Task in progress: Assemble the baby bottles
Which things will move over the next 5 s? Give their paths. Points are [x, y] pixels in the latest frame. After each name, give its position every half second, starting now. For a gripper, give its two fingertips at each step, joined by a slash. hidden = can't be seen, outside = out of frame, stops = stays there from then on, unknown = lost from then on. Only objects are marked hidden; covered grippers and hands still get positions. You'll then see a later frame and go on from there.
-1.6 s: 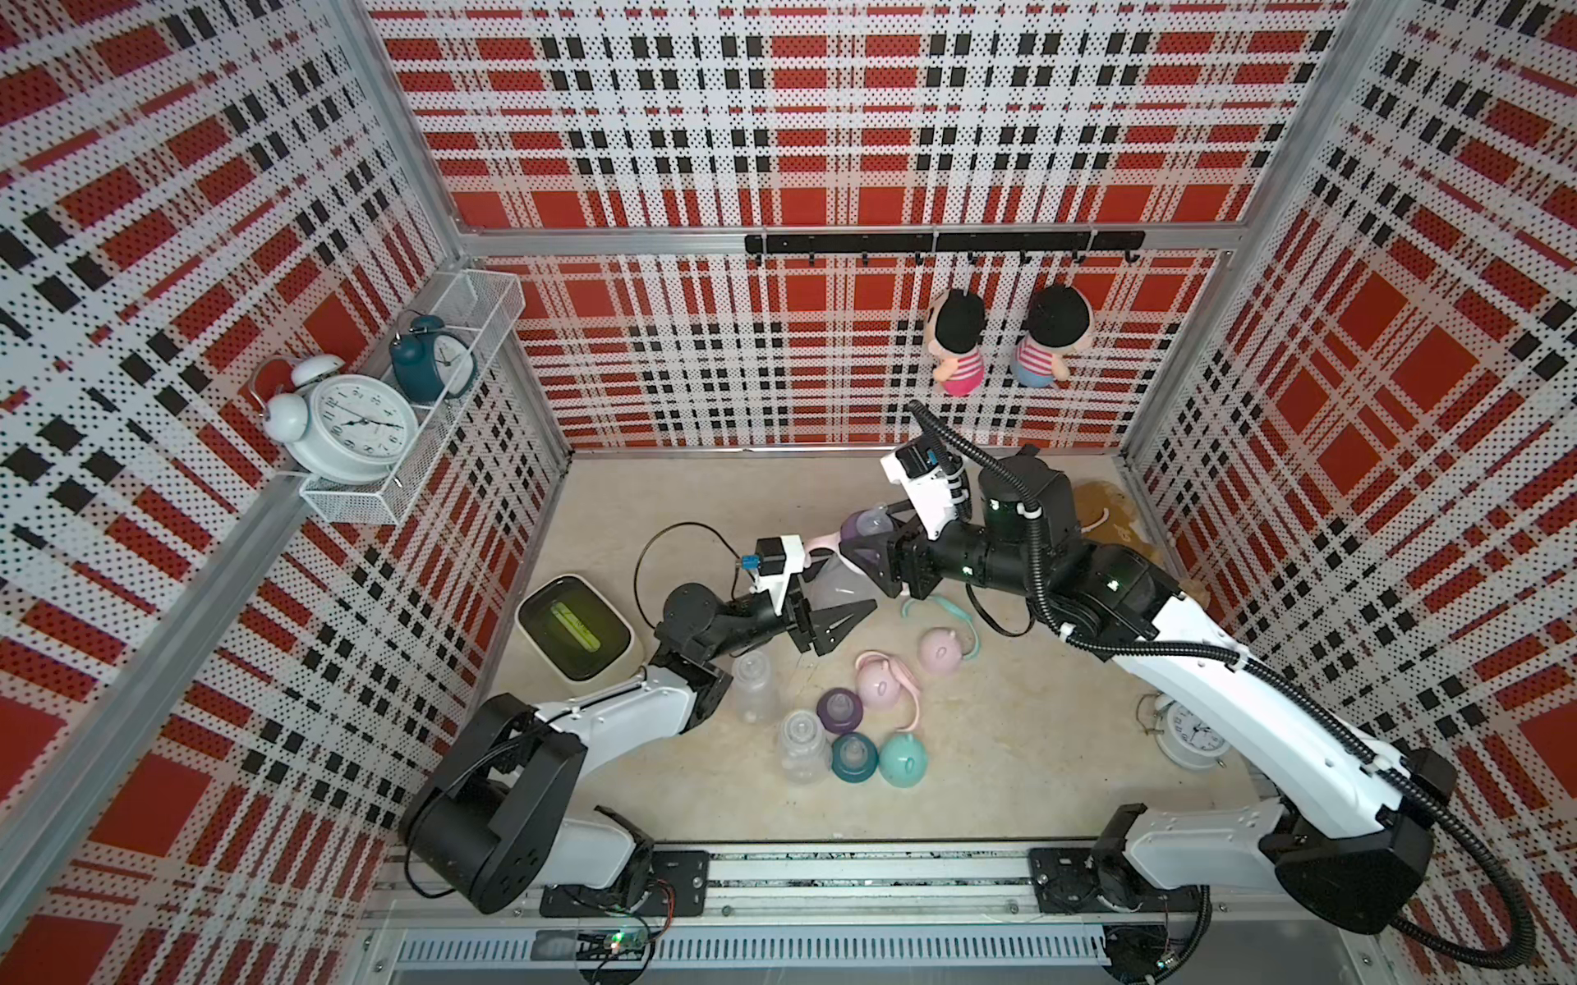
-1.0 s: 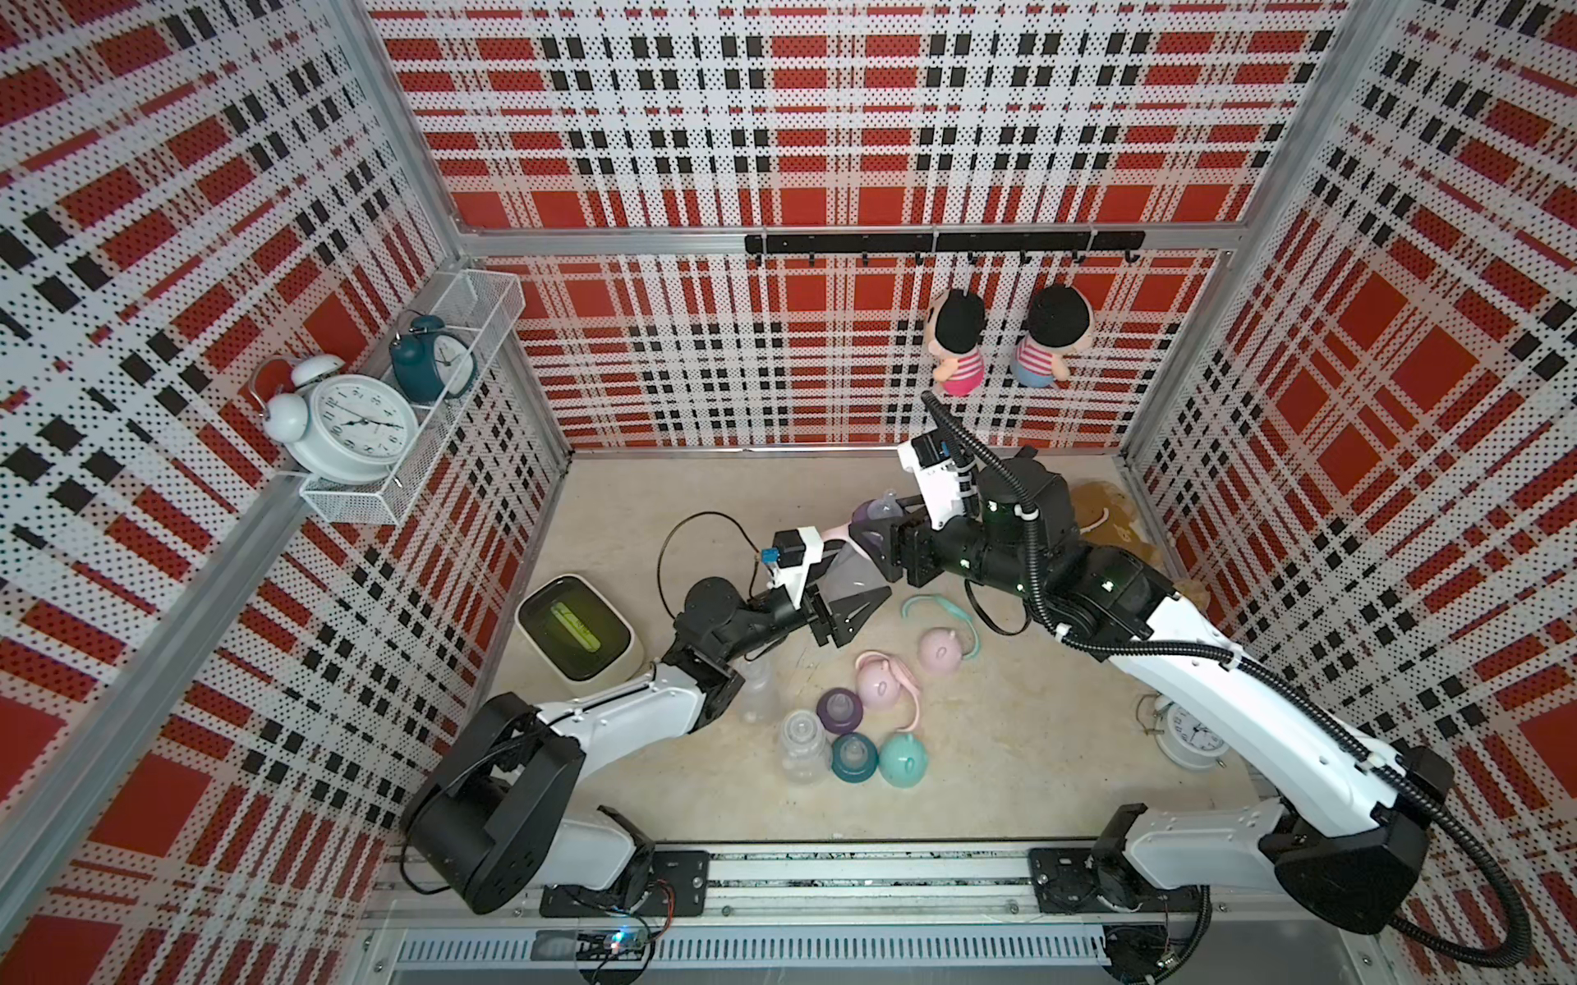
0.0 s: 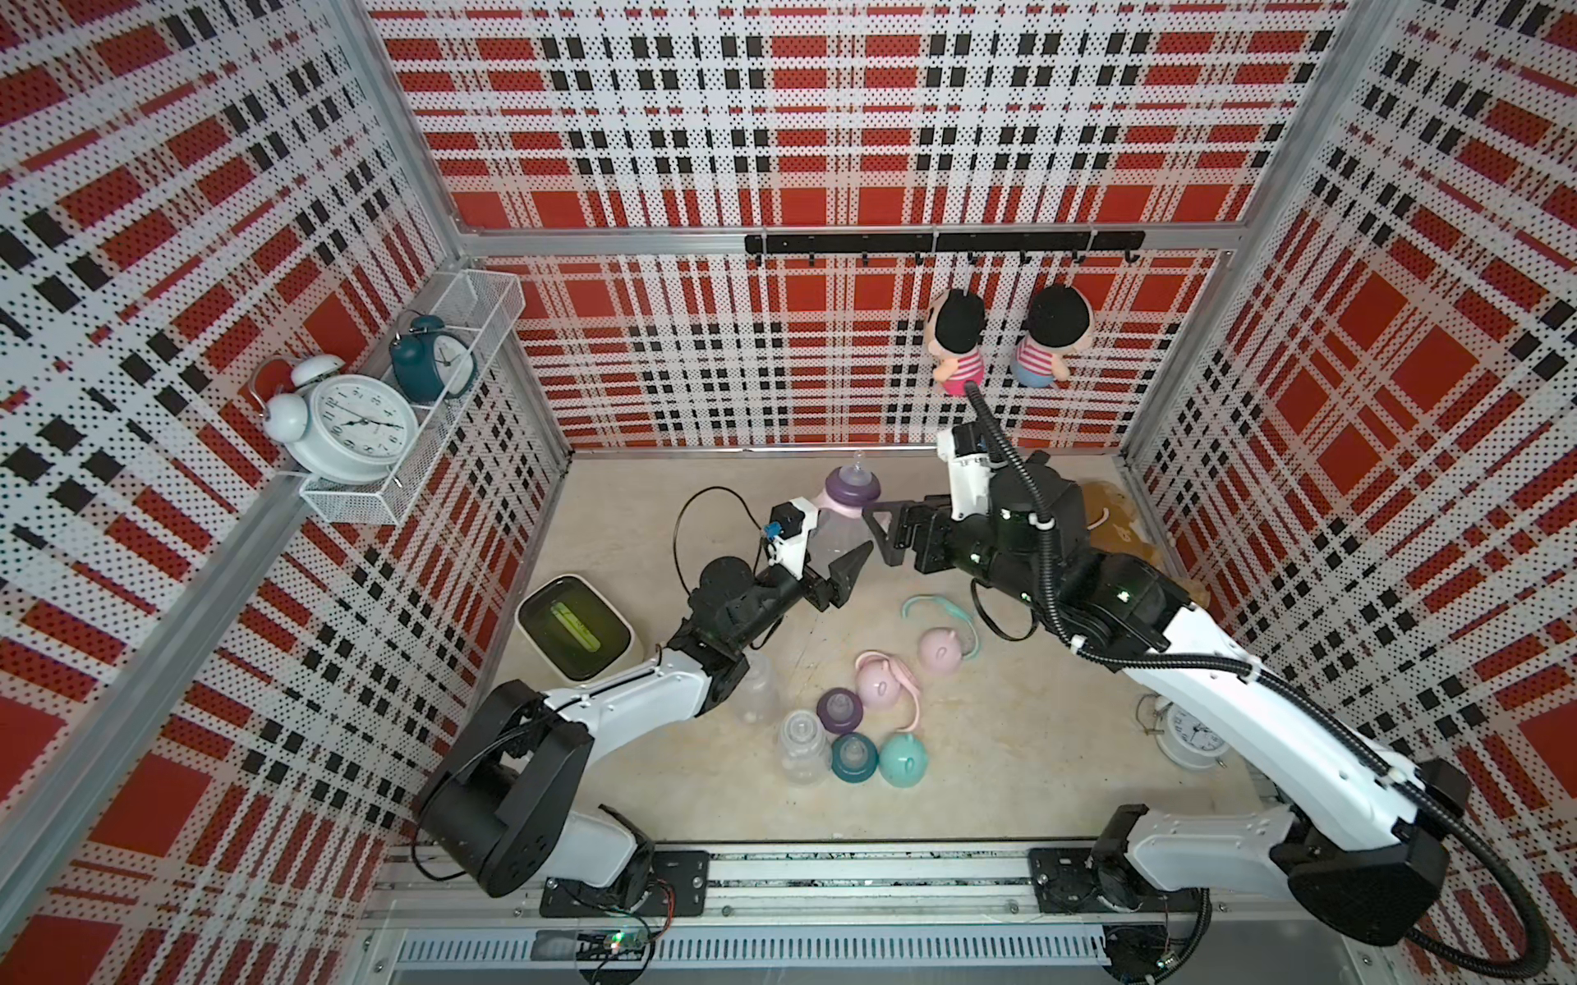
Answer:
baby bottle with pink handles and purple collar: [843, 517] [852, 544] [860, 567] [861, 566] [866, 554] [874, 553] stops
robot's left gripper: [833, 516]/[873, 547] [862, 545]/[882, 592] [869, 560]/[884, 610] [871, 563]/[885, 611] [841, 535]/[875, 574] [799, 524]/[848, 552] stops
robot's right gripper: [863, 511]/[922, 504] [868, 560]/[917, 522] [855, 562]/[896, 524] [852, 562]/[884, 533] [873, 528]/[913, 510] [869, 527]/[909, 514] [862, 537]/[901, 524] [860, 543]/[903, 528] [865, 550]/[918, 531] [895, 574]/[946, 564] [919, 647]/[965, 647]

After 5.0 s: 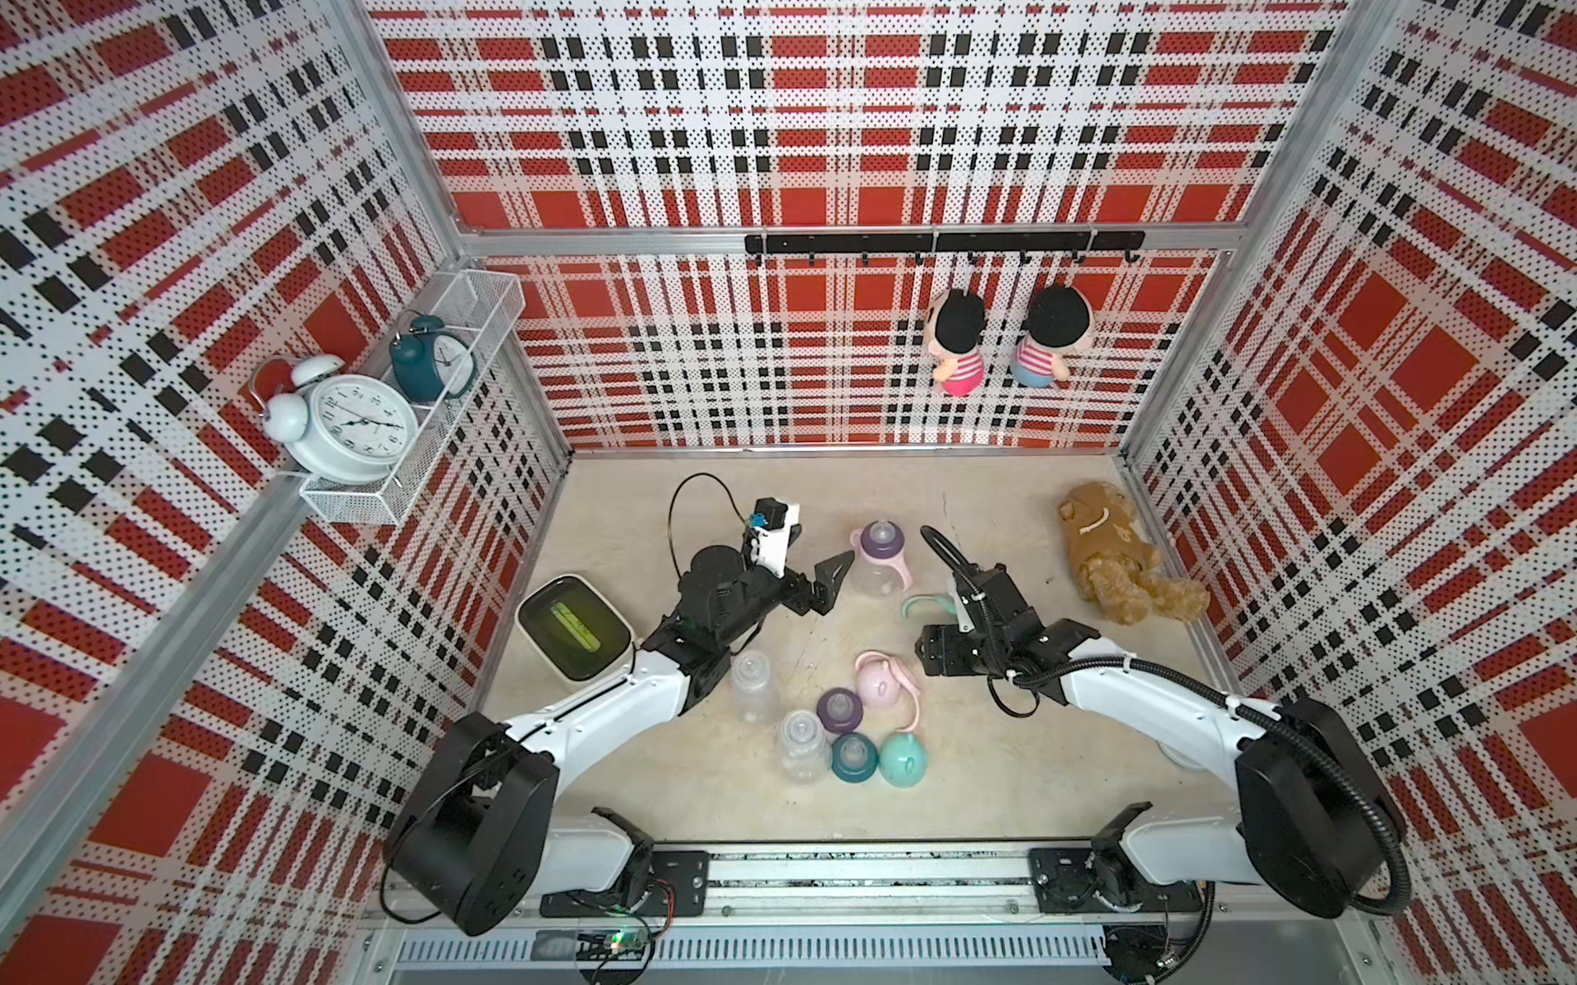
robot's right gripper: [919, 647]/[965, 647] [917, 650]/[964, 651] [919, 652]/[960, 651] [915, 595]/[960, 593] [888, 518]/[934, 509] [865, 524]/[907, 510] [866, 535]/[907, 520] stops

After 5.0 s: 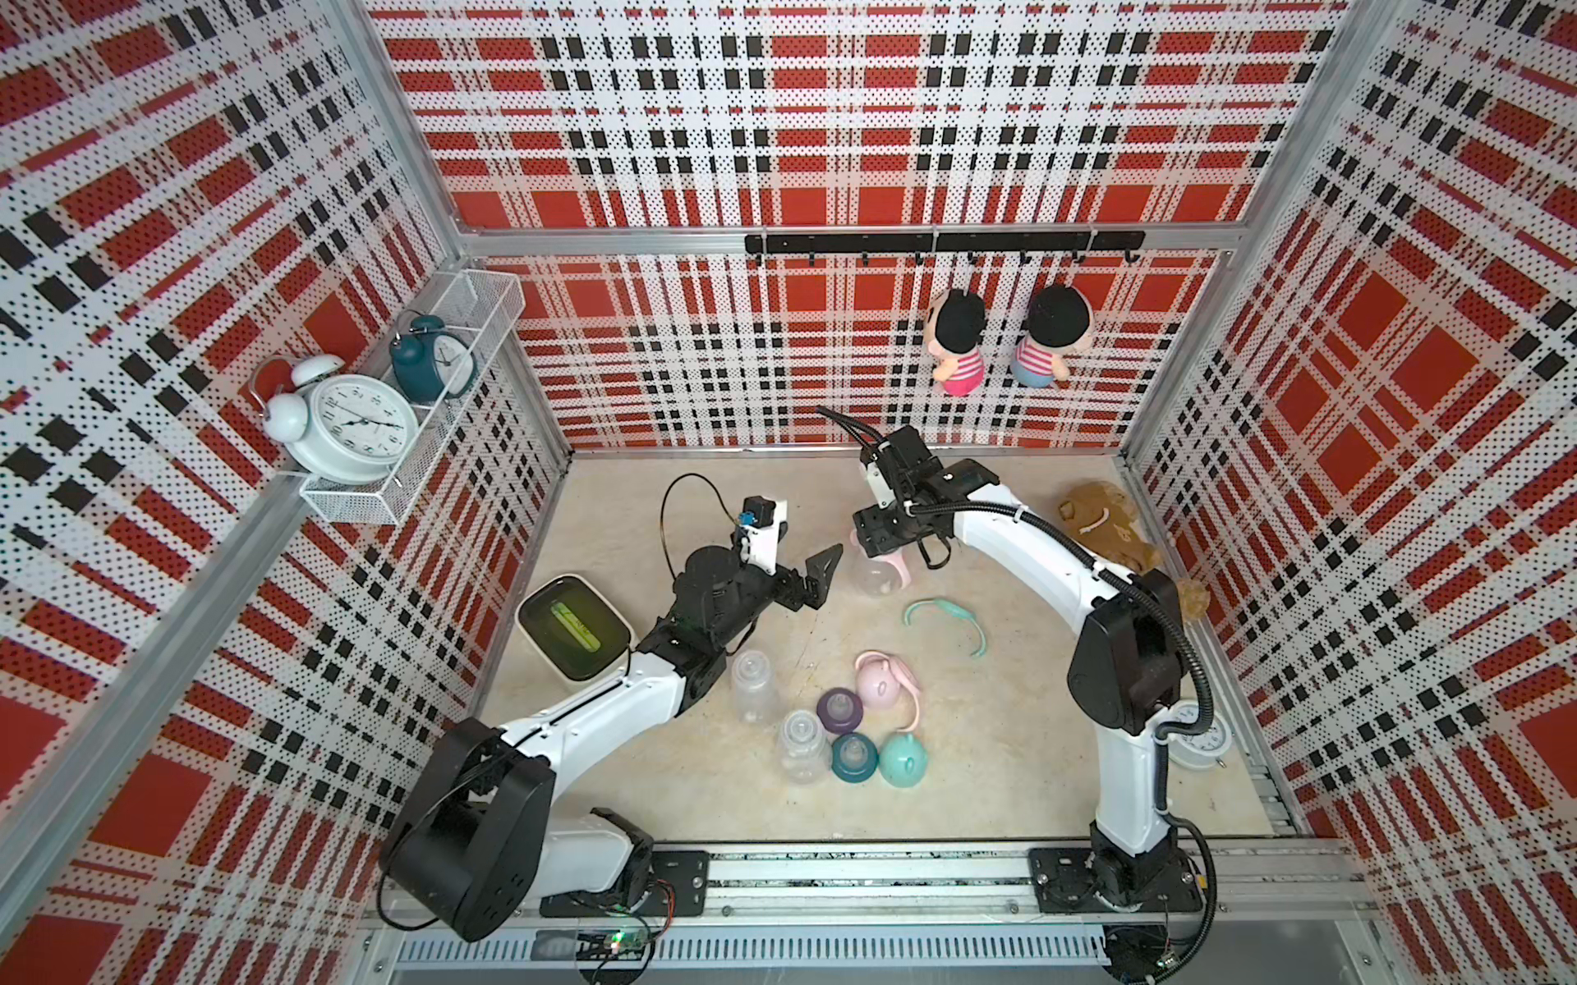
robot's left gripper: [790, 527]/[842, 550] [789, 526]/[842, 550] [789, 526]/[842, 550] [788, 526]/[841, 550] [788, 526]/[841, 550] [788, 526]/[841, 550] [787, 526]/[840, 549] [784, 526]/[837, 549] [774, 519]/[827, 538] [753, 513]/[806, 523] [747, 513]/[800, 520]
robot's right gripper: [862, 539]/[902, 525] [861, 542]/[900, 528] [863, 543]/[902, 530] [862, 545]/[903, 531] [862, 543]/[903, 530] [861, 542]/[902, 529] [861, 551]/[903, 536] [861, 553]/[908, 536] [870, 563]/[920, 540] [822, 676]/[864, 628] [792, 745]/[827, 685]

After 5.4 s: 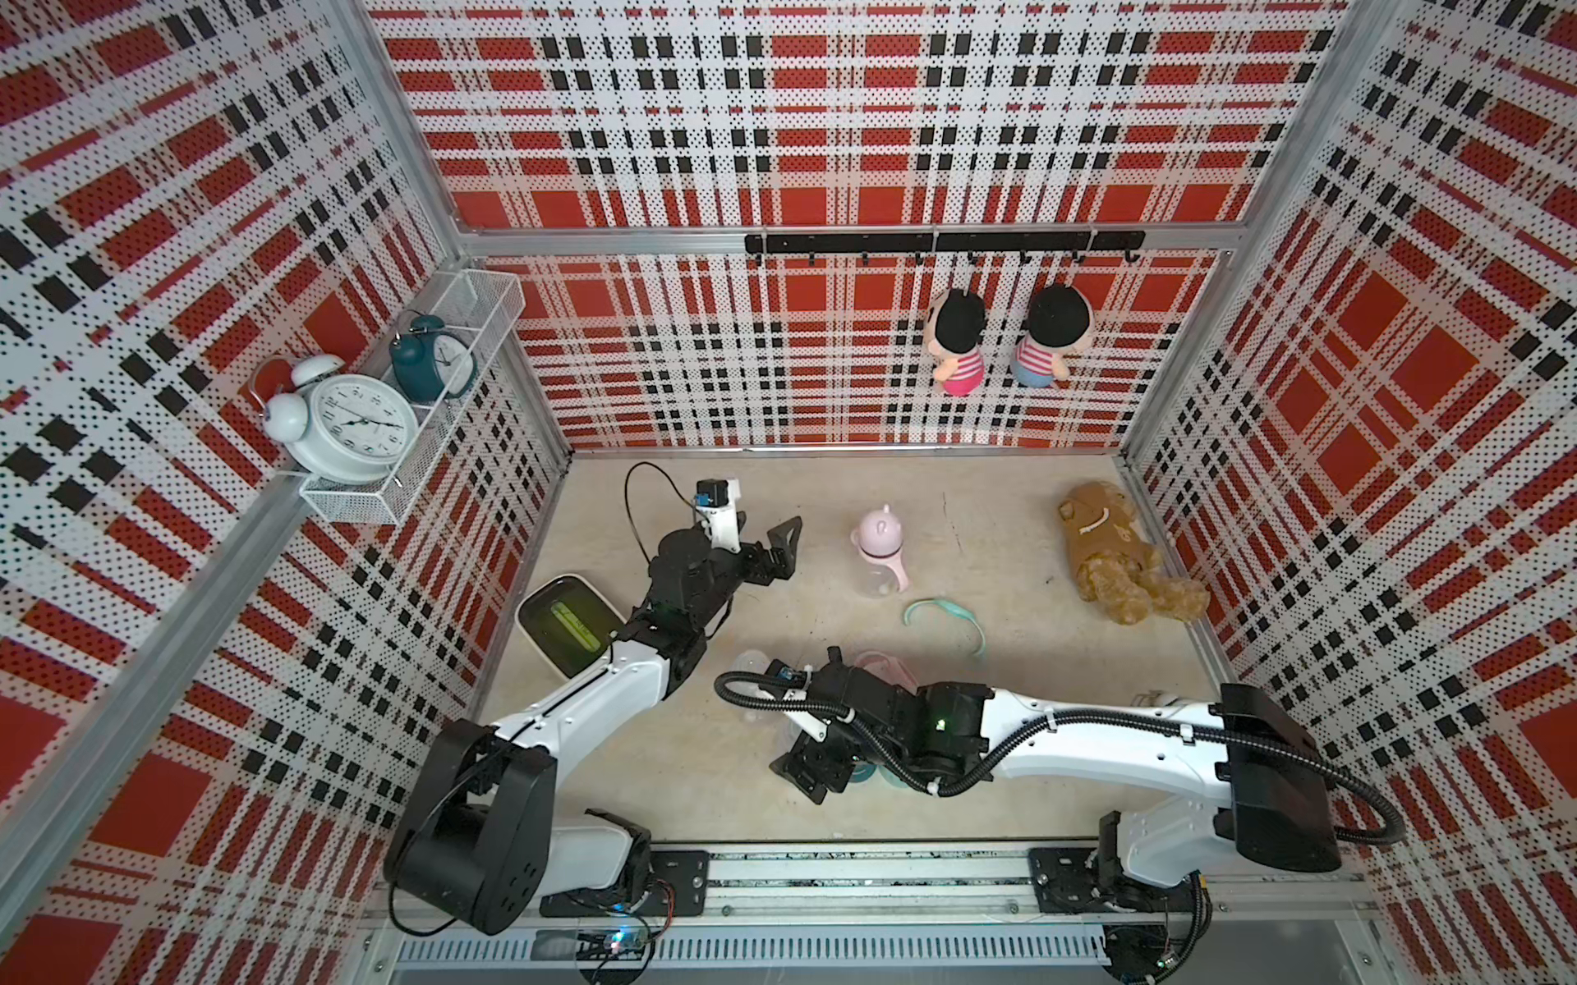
clear bottle body: [801, 744] [825, 716] [848, 687] [880, 650] [907, 598] [881, 587] [871, 586] [870, 586] [865, 580] [861, 570] [856, 555]
robot's left gripper: [746, 515]/[799, 522] [746, 516]/[799, 523] [750, 517]/[803, 525] [795, 518]/[845, 543] [850, 556]/[883, 608] [871, 574]/[899, 630] [875, 559]/[901, 615] [877, 560]/[902, 614] [877, 562]/[898, 606] [868, 555]/[890, 596] [859, 551]/[882, 592]
robot's right gripper: [774, 768]/[807, 709] [776, 762]/[806, 714] [787, 742]/[813, 705] [868, 633]/[902, 610] [897, 579]/[931, 564] [869, 561]/[896, 544] [862, 566]/[888, 549] [861, 566]/[888, 549] [859, 560]/[885, 543] [865, 555]/[908, 532] [933, 591]/[980, 582]

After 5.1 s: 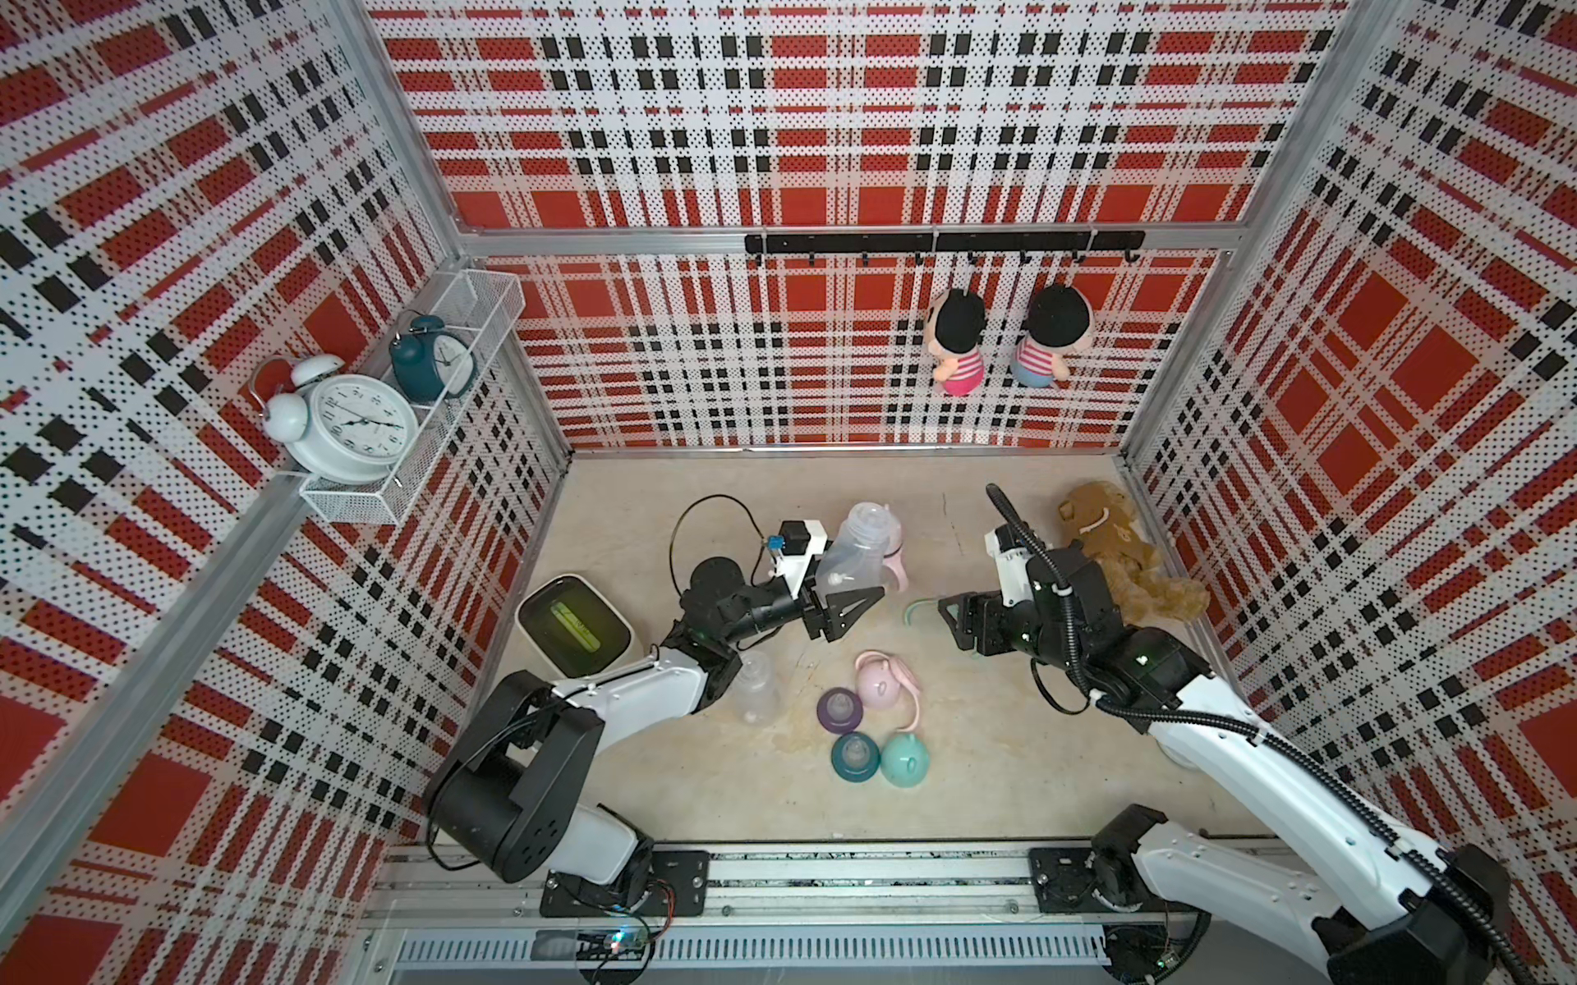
mint handle ring: [946, 621] [946, 621] [947, 621] [951, 619] [965, 594] [966, 517] [909, 497] [880, 512] hidden hidden hidden
robot's right gripper: [942, 604]/[989, 598] [980, 635]/[1015, 640] [979, 638]/[1002, 642] [980, 635]/[992, 636] [996, 628]/[1003, 629] [1002, 536]/[1011, 537] [967, 507]/[977, 506] [945, 516]/[955, 514] [933, 522]/[942, 520] stops

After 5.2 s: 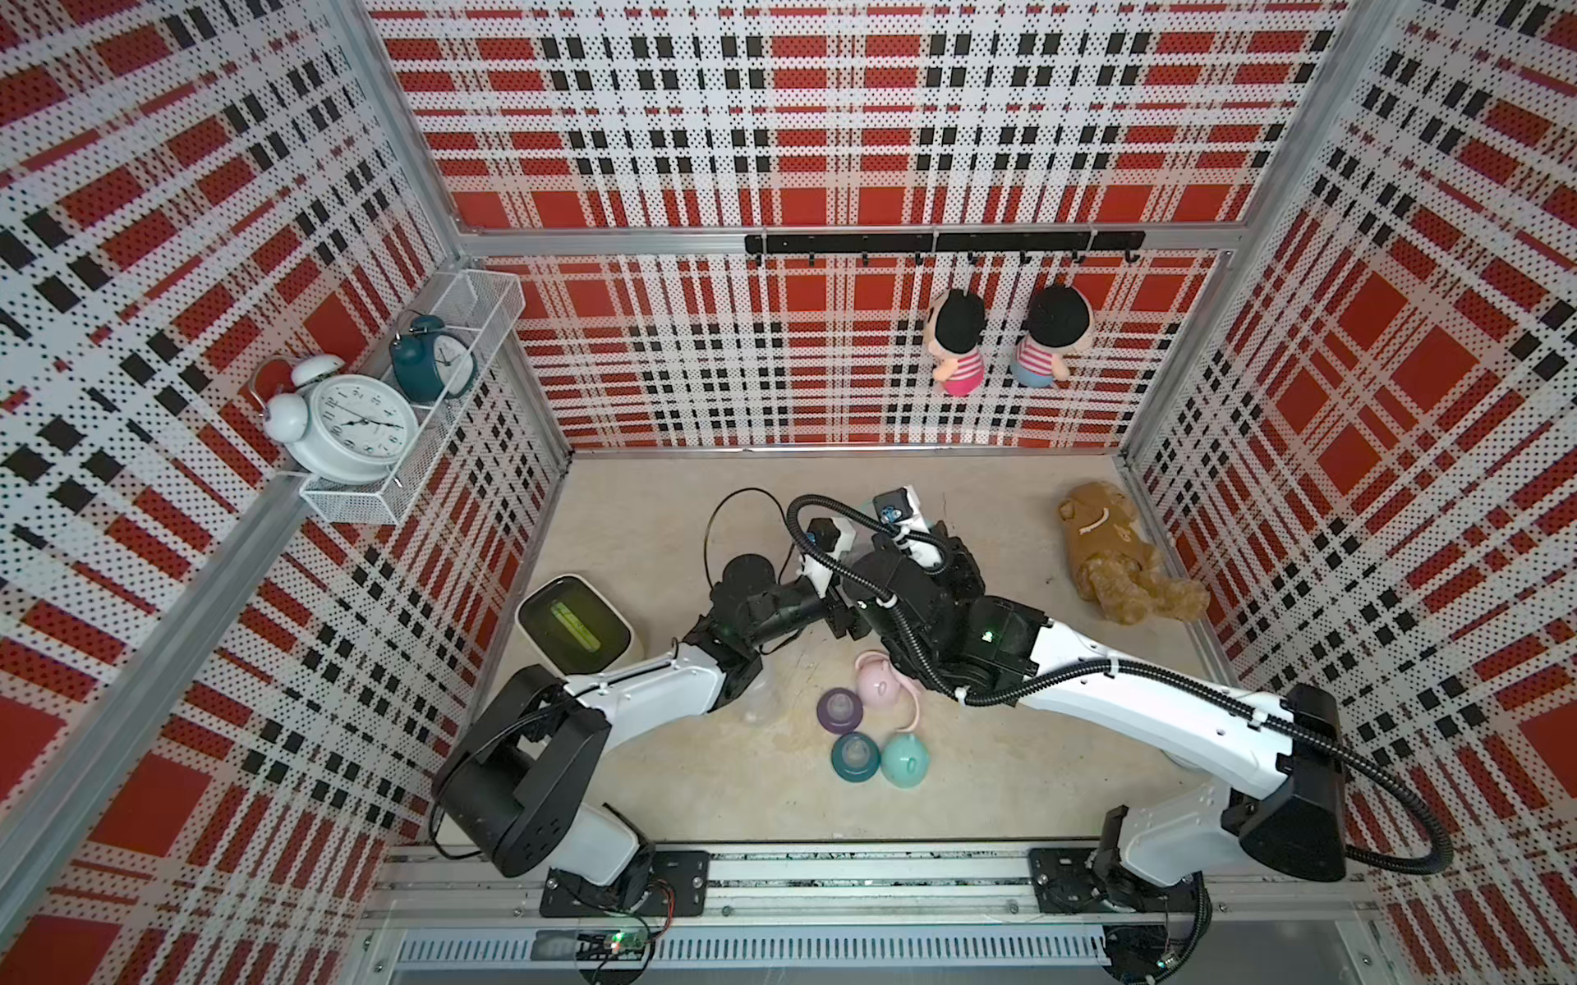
clear bottle body: [860, 552] [855, 551] [850, 544] [834, 535] [814, 529] [805, 524] [803, 522] [803, 522] [805, 523] [814, 528] [823, 534]
mint handle ring: hidden hidden hidden [844, 515] [824, 512] [815, 507] [813, 505] [813, 505] [814, 505] [825, 511] [835, 517]
dark teal nipple collar: [853, 756] [853, 756] [853, 756] [853, 756] [853, 756] [853, 756] [853, 756] [852, 756] [850, 749] [869, 700] [902, 657]
robot's left gripper: [875, 548]/[904, 586] [871, 543]/[898, 581] [870, 545]/[896, 584] [841, 533]/[870, 568] [816, 524]/[848, 560] [807, 520]/[841, 554] [805, 518]/[839, 553] [805, 519]/[839, 553] [806, 520]/[841, 554] [812, 524]/[845, 558] [834, 543]/[865, 584]
robot's right gripper: [932, 529]/[941, 526] [935, 527]/[944, 524] [923, 540]/[934, 536] [881, 588]/[946, 550] [876, 708]/[922, 662] [853, 778]/[889, 727] [845, 786]/[879, 734] [841, 784]/[871, 738] [839, 777]/[866, 737] [860, 720]/[893, 687] [897, 643]/[933, 616]

